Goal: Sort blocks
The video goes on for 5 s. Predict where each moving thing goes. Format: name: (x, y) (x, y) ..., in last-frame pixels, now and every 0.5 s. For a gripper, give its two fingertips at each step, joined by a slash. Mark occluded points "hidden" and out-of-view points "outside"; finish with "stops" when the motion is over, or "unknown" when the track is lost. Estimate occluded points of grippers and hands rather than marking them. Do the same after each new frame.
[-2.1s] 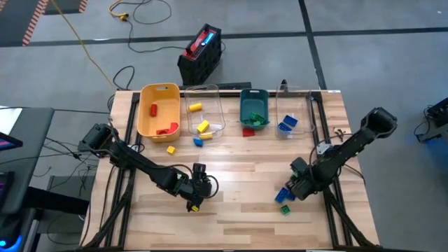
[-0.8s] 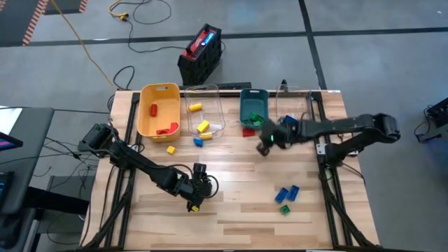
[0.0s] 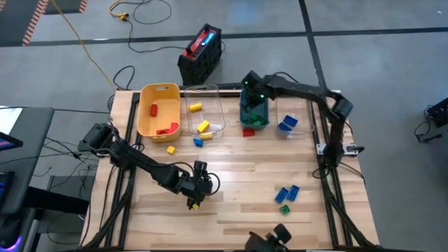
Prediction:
robot's left gripper: (211, 179)/(209, 189) (211, 178)/(209, 189) (209, 179)/(208, 190) (208, 181)/(207, 192) (210, 182)/(208, 193) (210, 182)/(208, 193) (209, 182)/(207, 193) (208, 183)/(207, 194) (207, 182)/(205, 193) (201, 182)/(200, 192) (201, 184)/(200, 194)
robot's right gripper: (250, 103)/(254, 100) (249, 106)/(256, 100) (257, 148)/(259, 137) (279, 203)/(281, 191) (284, 218)/(285, 206) (284, 214)/(284, 202) (285, 212)/(284, 200) (279, 206)/(279, 201) (252, 157)/(253, 152) (248, 110)/(251, 107) (248, 108)/(253, 103)

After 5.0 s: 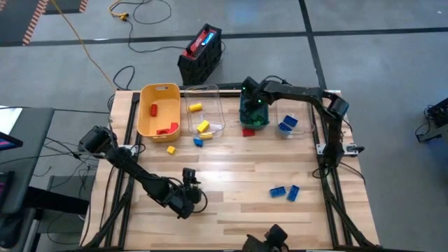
long blue block: (277, 191) (277, 191) (277, 191) hidden hidden hidden hidden hidden (292, 116) stops
robot's right gripper: (248, 108)/(253, 103) (250, 122)/(255, 112) (271, 187)/(272, 174) (275, 198)/(275, 186) (274, 195)/(274, 187) (268, 166)/(268, 161) (287, 113)/(291, 110) (291, 111)/(297, 107) (287, 115)/(295, 108) (287, 167)/(292, 158) (296, 197)/(297, 184)

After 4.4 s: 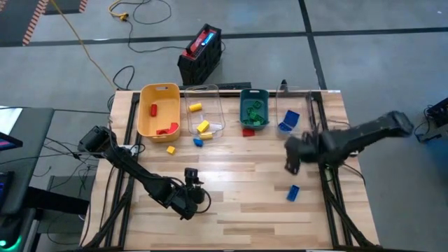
long blue block: (293, 193) hidden hidden hidden hidden hidden hidden (293, 112) stops
robot's left gripper: (204, 184)/(203, 195) (205, 182)/(204, 193) (207, 182)/(206, 193) (207, 182)/(206, 193) (207, 182)/(206, 193) (206, 180)/(204, 191) (207, 175)/(205, 186) (203, 172)/(201, 182) (217, 165)/(215, 176) (228, 150)/(225, 160) (234, 147)/(230, 155)
robot's right gripper: (285, 158)/(291, 148) (296, 197)/(297, 185) (301, 196)/(295, 185) (299, 194)/(291, 185) (295, 186)/(292, 181) (298, 143)/(297, 138) (291, 111)/(292, 107) (292, 117)/(296, 109) (287, 107)/(294, 99) (274, 140)/(280, 131) (262, 154)/(268, 144)

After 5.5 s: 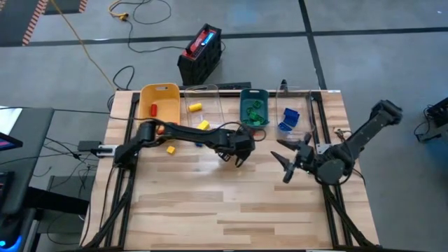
robot's left gripper: (243, 137)/(238, 144) (249, 136)/(241, 141) (253, 137)/(248, 144) (248, 136)/(247, 143) (249, 131)/(249, 139) (247, 153)/(245, 160) (249, 165)/(244, 172) (250, 163)/(243, 173) (248, 162)/(241, 172) (242, 165)/(239, 170) (229, 141)/(228, 146)
robot's right gripper: (271, 151)/(277, 140) (275, 152)/(282, 141) (275, 152)/(282, 141) (283, 153)/(291, 142) stops

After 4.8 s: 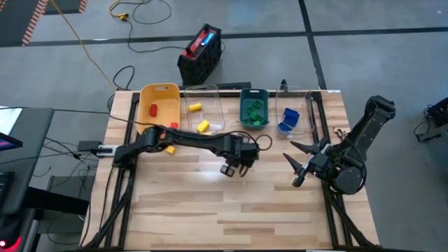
red rectangular block: hidden hidden (167, 114) (165, 119) (162, 123) hidden (161, 127) stops
red cylinder block: (153, 110) (153, 110) hidden hidden hidden hidden (152, 120) stops
robot's left gripper: (241, 155)/(238, 160) (197, 123)/(198, 129) (161, 117)/(165, 121) (159, 131)/(163, 135) (158, 127)/(163, 132) (170, 124)/(174, 132) (178, 150)/(174, 159) (176, 150)/(169, 159) (177, 148)/(170, 156) (173, 147)/(167, 156) (172, 150)/(168, 154)

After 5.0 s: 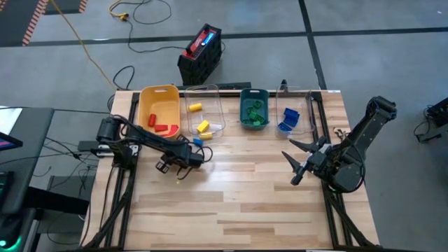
robot's left gripper: (172, 150)/(168, 154) (189, 145)/(186, 150) (201, 121)/(202, 127) (198, 117)/(200, 123) (207, 114)/(208, 123) (212, 143)/(208, 151) (204, 143)/(199, 149) (198, 144)/(193, 151) (195, 147)/(189, 153) (193, 146)/(188, 149) (197, 147)/(195, 150)

